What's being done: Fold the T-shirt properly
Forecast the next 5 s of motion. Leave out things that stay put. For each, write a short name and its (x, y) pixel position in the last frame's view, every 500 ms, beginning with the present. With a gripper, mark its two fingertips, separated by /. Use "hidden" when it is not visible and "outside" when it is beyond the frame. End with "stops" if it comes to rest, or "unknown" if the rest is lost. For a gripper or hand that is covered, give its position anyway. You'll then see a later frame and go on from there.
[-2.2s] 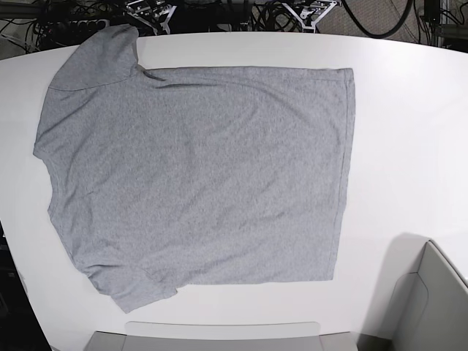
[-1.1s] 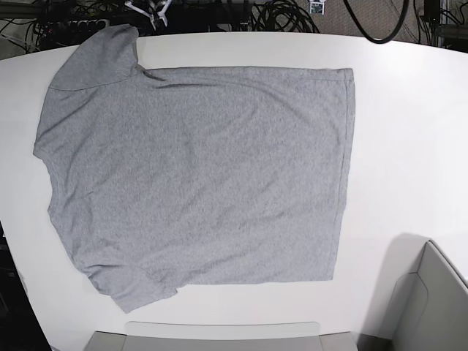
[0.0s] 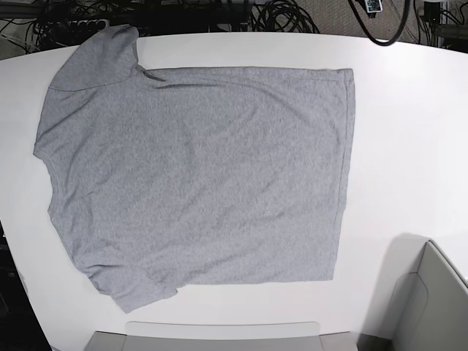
robot's left gripper: (370, 6)/(370, 6) (410, 27)/(409, 27) (440, 67)/(439, 67) (455, 134)/(454, 134) (423, 159)/(414, 159) (375, 161)/(362, 158) (358, 146)/(345, 143) (341, 128)/(328, 124) (343, 128)/(330, 123) (340, 115)/(328, 111) (352, 109)/(345, 111)
robot's right gripper: outside outside (101, 43)/(100, 44) (82, 87)/(81, 87) (86, 125)/(85, 125) (78, 111)/(68, 109) (48, 88)/(40, 87) (53, 58)/(46, 57) (62, 67)/(57, 65) (93, 71)/(88, 69) (92, 69)/(87, 67)

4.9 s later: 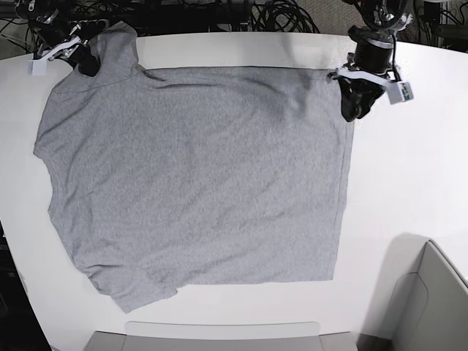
grey T-shirt: (191, 172) (191, 172) (191, 172) (190, 173) (190, 173) (197, 159) (196, 169) (195, 186) (196, 199) (197, 204) (197, 209)
robot's left gripper: (346, 111)/(337, 112) (366, 84)/(361, 89) (353, 77)/(348, 82) (336, 72)/(331, 76) (332, 79)/(331, 80) (358, 72)/(357, 73) (366, 90)/(365, 90) (367, 128)/(366, 129) (365, 154)/(364, 155) (365, 175)/(364, 176) (370, 188)/(369, 188)
robot's right gripper: (92, 70)/(87, 68) (88, 68)/(83, 67) (88, 68)/(83, 66) (92, 69)/(87, 67) (94, 69)/(94, 69) (73, 62)/(73, 62) (63, 91)/(63, 91) (65, 128)/(64, 128) (68, 163)/(67, 164) (76, 184)/(75, 184) (76, 195)/(76, 195)

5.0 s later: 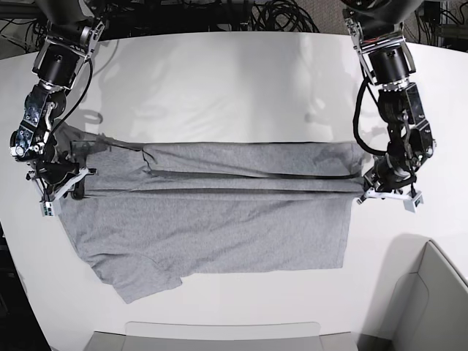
grey T-shirt: (197, 209) (197, 209) (197, 209) (197, 209) (197, 209) (197, 209) (197, 209) (197, 209) (205, 189) (230, 156) (250, 130)
robot's left gripper: (370, 188)/(369, 188) (372, 183)/(368, 187) (378, 187)/(373, 190) (378, 165)/(372, 168) (361, 163)/(356, 168) (365, 146)/(360, 151) (346, 149)/(341, 153) (344, 157)/(343, 158) (356, 122)/(355, 123) (383, 74)/(382, 75) (408, 67)/(407, 68)
robot's right gripper: (76, 195)/(76, 195) (80, 196)/(70, 195) (63, 175)/(51, 174) (59, 141)/(49, 138) (60, 146)/(50, 143) (59, 143)/(49, 140) (59, 143)/(49, 140) (58, 140)/(56, 139) (59, 117)/(56, 117) (89, 78)/(86, 78) (92, 60)/(89, 60)

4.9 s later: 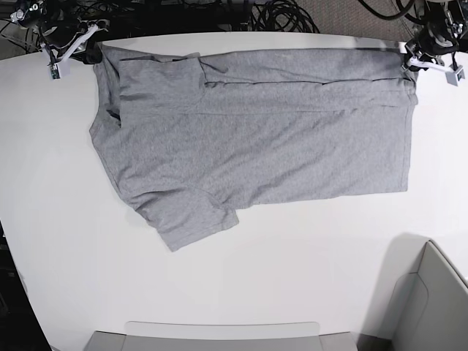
grey T-shirt: (250, 130) (249, 127) (249, 127) (249, 127) (250, 127) (254, 121) stops
robot's left gripper: (405, 65)/(404, 66) (410, 66)/(406, 69) (449, 78)/(445, 81) (445, 128)/(441, 131) (445, 138)/(441, 141) (446, 156)/(442, 160) (438, 159)/(434, 162) (430, 162)/(427, 165) (402, 186)/(395, 193) (397, 179)/(390, 184) (393, 179)/(385, 184)
robot's right gripper: (95, 61)/(92, 61) (89, 59)/(86, 59) (67, 67)/(55, 69) (98, 195)/(86, 201) (143, 176)/(132, 180) (136, 162)/(124, 168) (122, 190)/(111, 191) (143, 190)/(134, 190) (157, 194)/(148, 194) stops

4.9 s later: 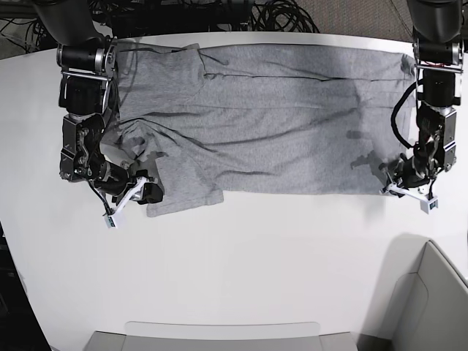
grey T-shirt: (254, 121) (254, 121) (254, 121) (253, 124) (251, 125) (250, 118) (249, 111) (247, 103) (245, 95) (244, 89) (244, 90)
robot's left gripper: (392, 178)/(384, 183) (403, 178)/(395, 182) (385, 185)/(377, 188) (383, 187)/(382, 187) (396, 199)/(395, 199) (407, 189)/(406, 189) (412, 160)/(411, 161) (418, 133)/(417, 133) (420, 119)/(419, 119) (412, 106)/(411, 107) (418, 101)/(409, 103)
robot's right gripper: (157, 194)/(147, 194) (156, 193)/(147, 193) (156, 193)/(147, 193) (149, 195)/(149, 195) (142, 220)/(142, 220) (131, 212)/(131, 212) (129, 183)/(129, 183) (122, 153)/(121, 153) (128, 120)/(127, 121) (119, 99)/(118, 100) (124, 97)/(113, 102)

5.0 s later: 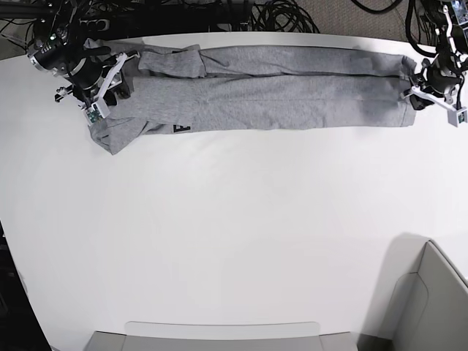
robot's left gripper: (418, 101)/(409, 103) (404, 89)/(395, 91) (422, 94)/(415, 96) (429, 97)/(420, 99) (415, 95)/(406, 96) (440, 101)/(434, 104) (435, 92)/(427, 95) (430, 101)/(422, 102) (421, 89)/(413, 91) (423, 99)/(415, 100) (412, 102)/(404, 104)
robot's right gripper: (124, 97)/(113, 102) (130, 97)/(119, 103) (131, 98)/(120, 104) (131, 100)/(120, 105) (136, 98)/(125, 104) (135, 99)/(124, 105) (133, 99)/(122, 105) (133, 98)/(122, 104) (142, 95)/(132, 102) (136, 98)/(126, 104) (135, 97)/(124, 104)

